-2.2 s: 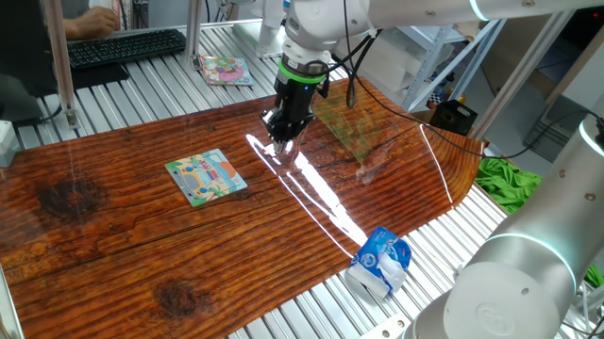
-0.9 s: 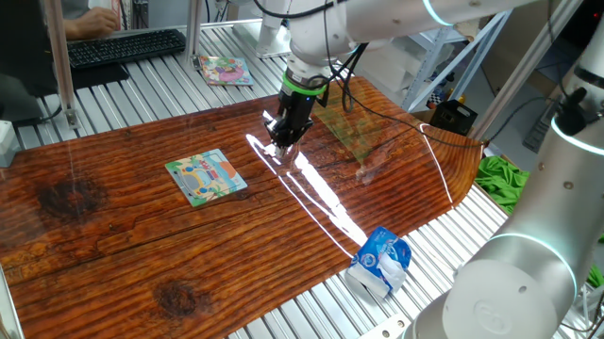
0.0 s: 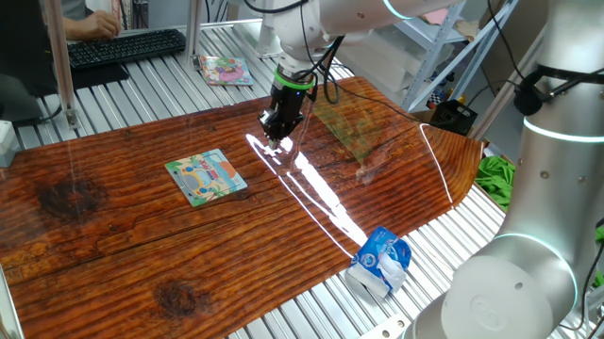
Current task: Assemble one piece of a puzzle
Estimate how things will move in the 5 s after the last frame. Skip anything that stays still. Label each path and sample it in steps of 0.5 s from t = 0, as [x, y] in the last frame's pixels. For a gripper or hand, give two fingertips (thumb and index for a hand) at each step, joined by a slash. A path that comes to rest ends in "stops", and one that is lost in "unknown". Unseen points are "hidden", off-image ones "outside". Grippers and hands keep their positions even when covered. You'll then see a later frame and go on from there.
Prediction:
gripper: [273, 148]/[273, 148] [271, 146]/[271, 146] [271, 146]/[271, 146] [272, 146]/[272, 146] [271, 146]/[271, 146] [272, 146]/[272, 146] [272, 146]/[272, 146] [271, 146]/[271, 146] [272, 145]/[272, 145] [271, 138]/[271, 138] [272, 135]/[272, 135]

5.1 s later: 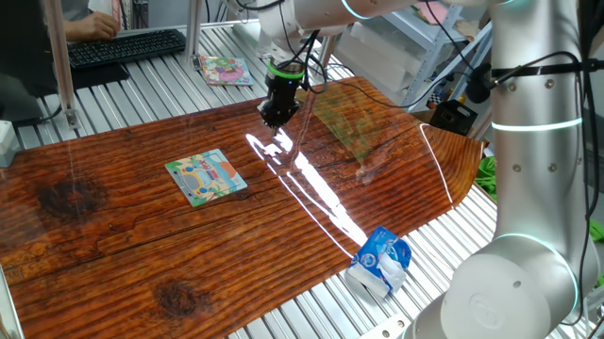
gripper: [273, 134]/[273, 134] [272, 133]/[272, 133] [272, 134]/[272, 134] [272, 134]/[272, 134] [272, 135]/[272, 135] [271, 140]/[277, 138] [267, 144]/[278, 139] [267, 145]/[277, 141] [266, 147]/[279, 142] [264, 150]/[279, 143] [265, 152]/[280, 145]

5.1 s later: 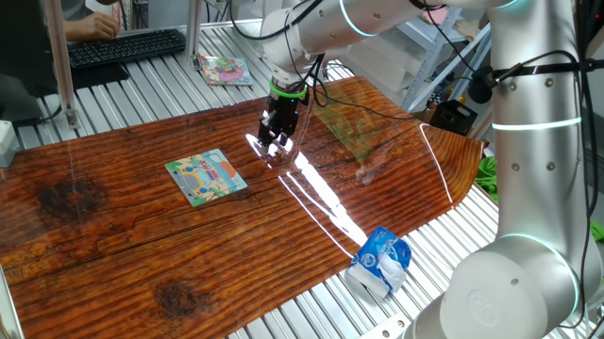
small light blue puzzle piece: [273, 151] [273, 151] [273, 151] [273, 151] [273, 151] [274, 151] [273, 150] [269, 148] [262, 147] [255, 146] [250, 145]
gripper: [265, 152]/[280, 145] [265, 153]/[280, 146] [265, 154]/[280, 148] [263, 155]/[279, 148] [263, 155]/[279, 149] [265, 155]/[277, 149] [264, 154]/[276, 148] [260, 152]/[273, 147] [253, 150]/[267, 146] [245, 151]/[261, 148] [241, 151]/[258, 148]

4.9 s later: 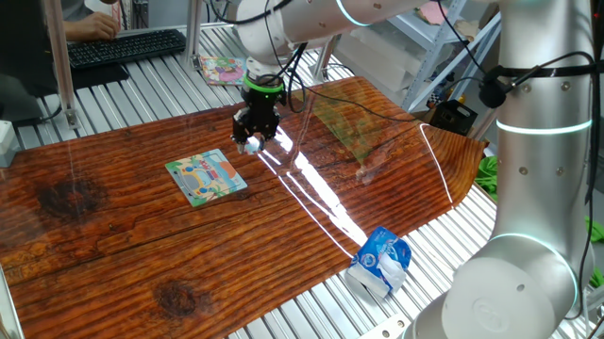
small light blue puzzle piece: [251, 146] [250, 145] [250, 145] [251, 145] [248, 146] [241, 147] [228, 148] [220, 149] [217, 150] stops
human hand: [113, 35]/[120, 29] [113, 35]/[120, 29] [113, 35]/[120, 29] [113, 35]/[120, 29] [113, 35]/[120, 29] [113, 35]/[120, 29] [113, 35]/[120, 29] [113, 35]/[120, 29] [111, 34]/[117, 29] [104, 33]/[111, 27] [100, 32]/[108, 26]
gripper: [242, 152]/[259, 149] [241, 151]/[258, 148] [241, 151]/[257, 147] [242, 152]/[257, 147] [242, 153]/[257, 147] [234, 152]/[250, 148] [218, 153]/[235, 150] [210, 153]/[227, 150] [206, 154]/[224, 151] stops

